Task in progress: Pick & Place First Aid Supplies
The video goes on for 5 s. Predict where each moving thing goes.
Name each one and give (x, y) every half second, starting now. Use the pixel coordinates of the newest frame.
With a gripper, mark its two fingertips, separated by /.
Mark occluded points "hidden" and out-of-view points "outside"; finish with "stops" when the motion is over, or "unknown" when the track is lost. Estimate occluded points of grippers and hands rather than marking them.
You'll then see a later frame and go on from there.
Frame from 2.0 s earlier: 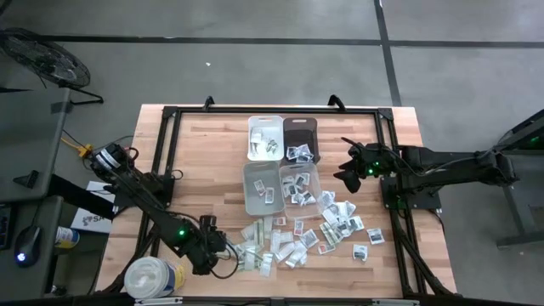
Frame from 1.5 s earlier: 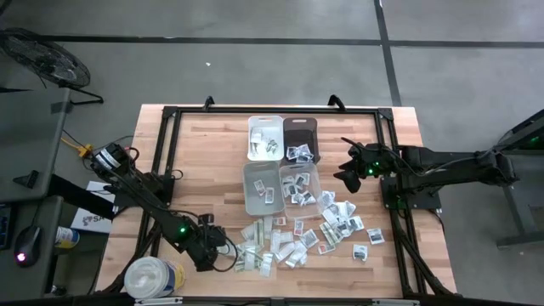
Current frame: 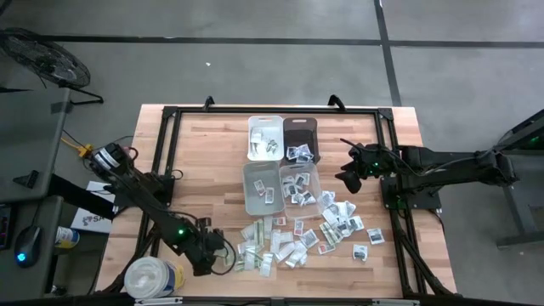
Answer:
small white packet: (221, 252) hidden hidden hidden hidden hidden hidden (258, 139) stops
robot's left gripper: (217, 250)/(217, 250) (234, 254)/(234, 254) (260, 245)/(260, 245) (281, 171)/(281, 171) (266, 138)/(266, 138) (264, 140)/(266, 141) (263, 152)/(264, 157) (242, 192)/(241, 198) (233, 218)/(231, 225) (234, 228)/(228, 241) (232, 232)/(227, 245)

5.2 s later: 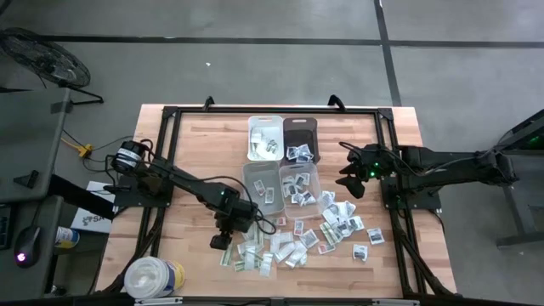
green-printed bandage packet: (227, 252) (227, 252) (227, 252) (227, 253) (228, 255) (235, 252) (242, 250) (249, 220) (255, 182) (262, 144) (265, 141)
robot's left gripper: (233, 234)/(228, 247) (232, 236)/(228, 249) (231, 239)/(228, 253) (230, 245)/(227, 257) (229, 247)/(228, 249) (226, 253)/(226, 254) (237, 247)/(237, 247) (253, 219)/(253, 219) (268, 170)/(268, 170) (259, 135)/(259, 135) (259, 138)/(259, 138)

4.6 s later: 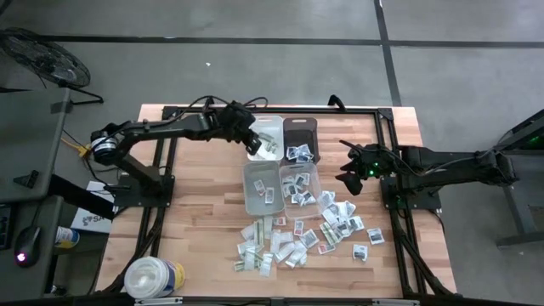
robot's left gripper: (258, 135)/(258, 135) (259, 137)/(259, 138) (257, 134)/(261, 139) (244, 159)/(246, 167) (251, 201)/(250, 210) (263, 234)/(259, 243) (270, 237)/(266, 245) (269, 241)/(268, 250) (265, 247)/(265, 251) (265, 245)/(263, 258) (264, 236)/(263, 250)

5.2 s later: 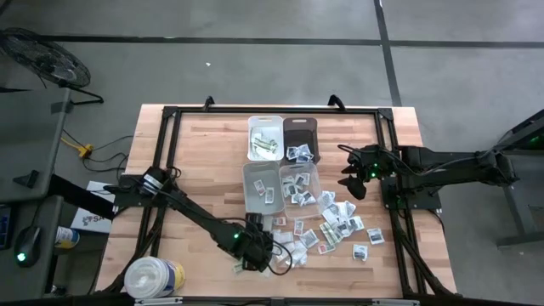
green-printed bandage packet: hidden hidden hidden hidden (273, 201) hidden (274, 146) (272, 146) (270, 147) (269, 147) hidden
robot's left gripper: (264, 233)/(263, 246) (263, 239)/(262, 246) (262, 243)/(262, 244) (269, 242)/(269, 242) (276, 216)/(276, 216) (272, 161)/(272, 161) (272, 135)/(272, 135) (265, 138)/(265, 138) (267, 137)/(266, 143) (267, 135)/(266, 143) (269, 141)/(269, 149)
robot's right gripper: (339, 182)/(342, 173) (339, 182)/(342, 173) (339, 182)/(342, 173) (339, 182)/(341, 173) (339, 183)/(341, 173) (339, 182)/(341, 173) (338, 178)/(342, 170) (338, 175)/(343, 167) (338, 175)/(343, 167) (337, 167)/(343, 160) (336, 169)/(341, 160)

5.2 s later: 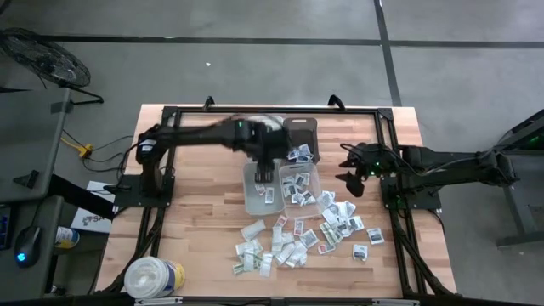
robot's left gripper: (272, 155)/(272, 163) (260, 208)/(264, 216) (246, 224)/(251, 231) (242, 230)/(245, 236) (242, 232)/(245, 237) (240, 230)/(243, 234) (241, 231)/(244, 233) (242, 229)/(246, 231) (243, 230)/(247, 233) (244, 231)/(248, 233) (246, 234)/(250, 236)

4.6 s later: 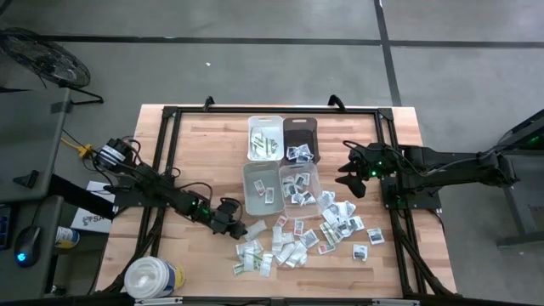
white bandage packet: (255, 229) (256, 229) (256, 229) (256, 228) (259, 227) (263, 226) (258, 177) (257, 146) (263, 141) stops
robot's left gripper: (244, 231)/(248, 234) (246, 234)/(250, 236) (247, 235)/(248, 235) (249, 232)/(249, 232) (247, 239)/(247, 239) (252, 225)/(252, 225) (247, 167)/(247, 167) (246, 136)/(246, 136) (257, 136)/(257, 136) (258, 136)/(258, 137) (260, 142)/(262, 147)

